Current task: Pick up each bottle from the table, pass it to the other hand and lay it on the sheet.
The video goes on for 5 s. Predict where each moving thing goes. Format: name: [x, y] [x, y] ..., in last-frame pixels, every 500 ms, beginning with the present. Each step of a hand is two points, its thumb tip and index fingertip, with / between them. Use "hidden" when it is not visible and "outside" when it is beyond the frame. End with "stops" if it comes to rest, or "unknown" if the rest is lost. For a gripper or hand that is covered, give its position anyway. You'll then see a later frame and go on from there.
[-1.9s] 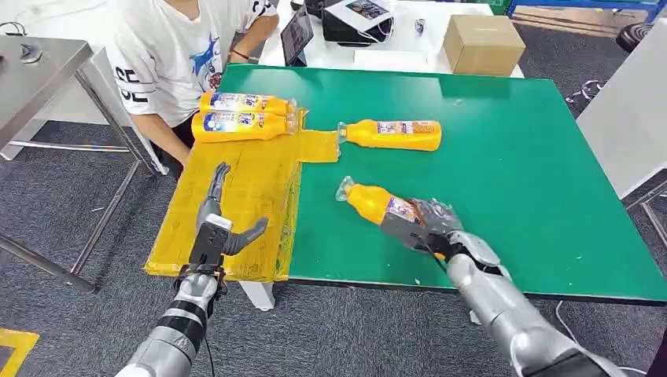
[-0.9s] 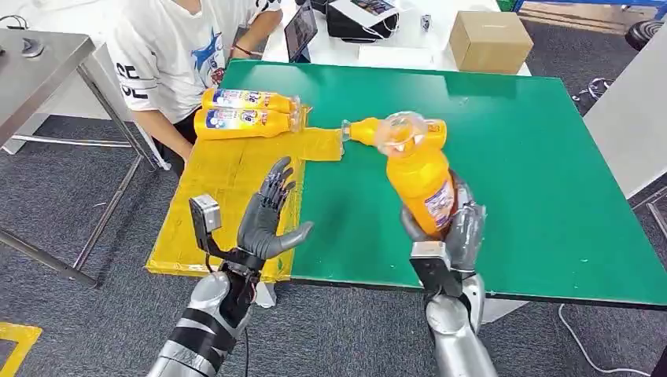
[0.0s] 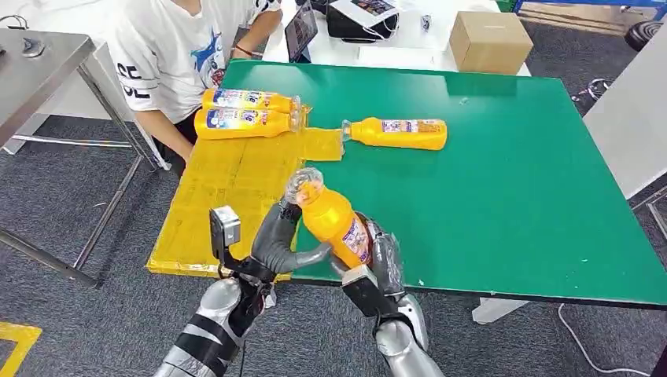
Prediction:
orange detergent bottle: [337, 224] [331, 226] [312, 235] [303, 238] [303, 240] [303, 240] [303, 240] [291, 240] [285, 237] stops
orange detergent bottle: [396, 133] [396, 133] [396, 133] [396, 133] [399, 134] [406, 220] [405, 226] stops
left robot hand: [329, 247]/[303, 187] [333, 261]/[305, 198] [333, 259]/[323, 187] [332, 262]/[319, 194] [332, 263]/[320, 194] [332, 263]/[320, 194] [332, 263]/[320, 194] [316, 258]/[308, 212] [308, 253]/[302, 217] stops
right robot hand: [335, 260]/[361, 215] [336, 266]/[355, 217] [322, 276]/[338, 224] [316, 277]/[328, 229] [316, 277]/[328, 229] [316, 277]/[328, 229] [316, 277]/[328, 229] [303, 275]/[318, 229] [295, 273]/[311, 217] [292, 273]/[307, 204] [292, 273]/[307, 203]
human hand on the left: outside outside outside outside [191, 170]/[182, 190] [187, 177]/[173, 203] [187, 175]/[174, 200] [190, 170]/[179, 191] [191, 165]/[181, 186] stops
human hand on the right: outside outside outside [210, 20]/[207, 28] [342, 135]/[374, 133] [335, 213]/[366, 216] [335, 212]/[359, 222] [224, 93]/[233, 101] [208, 36]/[211, 45] [255, 22]/[259, 31] [274, 17]/[280, 24]

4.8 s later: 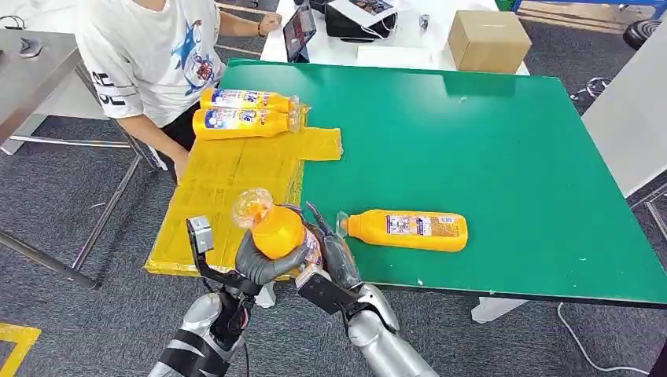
orange detergent bottle: [282, 234] [282, 234] [270, 221] [223, 171] [228, 178] [232, 205] [226, 207] stops
left robot hand: [307, 248]/[300, 212] [307, 248]/[300, 212] [296, 233]/[281, 197] [251, 175]/[211, 141] [251, 198]/[244, 154] [241, 231]/[263, 193] [236, 232]/[258, 195] [241, 233]/[261, 193] [250, 233]/[265, 191] [261, 230]/[269, 191] [260, 225]/[262, 184]
right robot hand: [292, 273]/[307, 203] [292, 273]/[307, 203] [308, 265]/[321, 193] [374, 231]/[382, 150] [380, 230]/[395, 142] [381, 227]/[396, 136] [380, 227]/[393, 135] [377, 228]/[387, 140] [373, 229]/[379, 145] [369, 230]/[371, 146] [369, 236]/[370, 152]
human hand on the left: [191, 164]/[180, 186] [192, 162]/[184, 184] [194, 161]/[187, 181] outside outside outside outside outside [167, 154]/[162, 169] [199, 157]/[180, 170] [200, 169]/[183, 182]

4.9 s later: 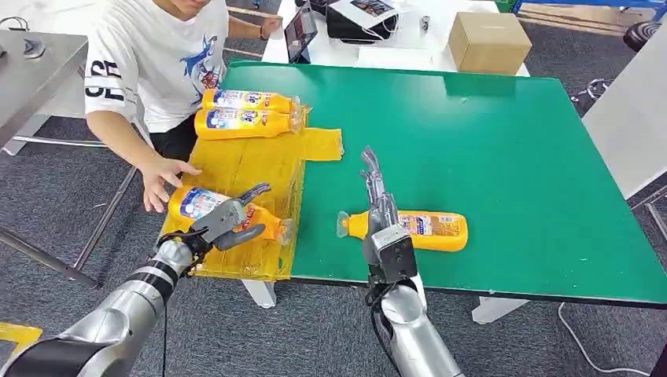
orange detergent bottle: [228, 215] [231, 192] [234, 170] [237, 148] stops
orange detergent bottle: [404, 229] [404, 228] [404, 228] [404, 227] [404, 215] [401, 210] [392, 188] [398, 148] [431, 137] [463, 127] [348, 187]
left robot hand: [263, 227]/[269, 186] [248, 217]/[234, 173] [234, 207]/[199, 159] [220, 197]/[165, 146] [236, 201]/[187, 148] [248, 204]/[204, 150] [253, 209]/[210, 157] [258, 215]/[216, 164] [264, 214]/[221, 163] [269, 213]/[226, 163] [319, 248]/[317, 188]
right robot hand: [367, 235]/[367, 149] [379, 239]/[384, 163] [391, 242]/[400, 177] [403, 246]/[417, 191] [416, 246]/[423, 193] [421, 244]/[423, 197] [408, 226]/[418, 182] [403, 200]/[433, 151] [421, 188]/[467, 143] [439, 177]/[502, 136] [349, 232]/[382, 185]
human hand on the left: [200, 172]/[181, 185] [198, 156]/[187, 170] [196, 141]/[193, 156] [194, 125]/[199, 141] [195, 146]/[192, 165] [194, 161]/[186, 181] stops

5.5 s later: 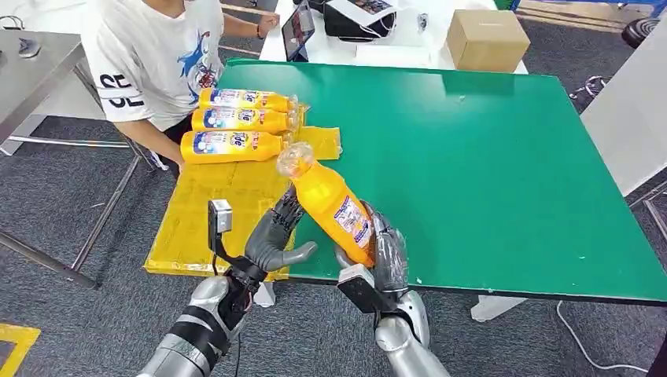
orange detergent bottle: [332, 208] [320, 220] [299, 232] [291, 234] [287, 233] [281, 223] [239, 186] [217, 166] [212, 178] [219, 210] [224, 219]
left robot hand: [315, 246]/[304, 185] [317, 251]/[305, 195] [316, 251]/[309, 188] [312, 248]/[306, 195] [308, 244]/[305, 205] [302, 233]/[292, 195] [267, 190]/[228, 159] [244, 179]/[222, 138] [235, 193]/[231, 153] [235, 226]/[249, 193] [245, 234]/[260, 201]
right robot hand: [340, 251]/[365, 204] [331, 265]/[351, 216] [307, 279]/[327, 229] [297, 281]/[318, 230] [293, 279]/[315, 228] [293, 272]/[316, 215] [306, 251]/[328, 183] [354, 243]/[374, 159] [381, 237]/[406, 145] [394, 232]/[431, 138] [387, 234]/[420, 142]

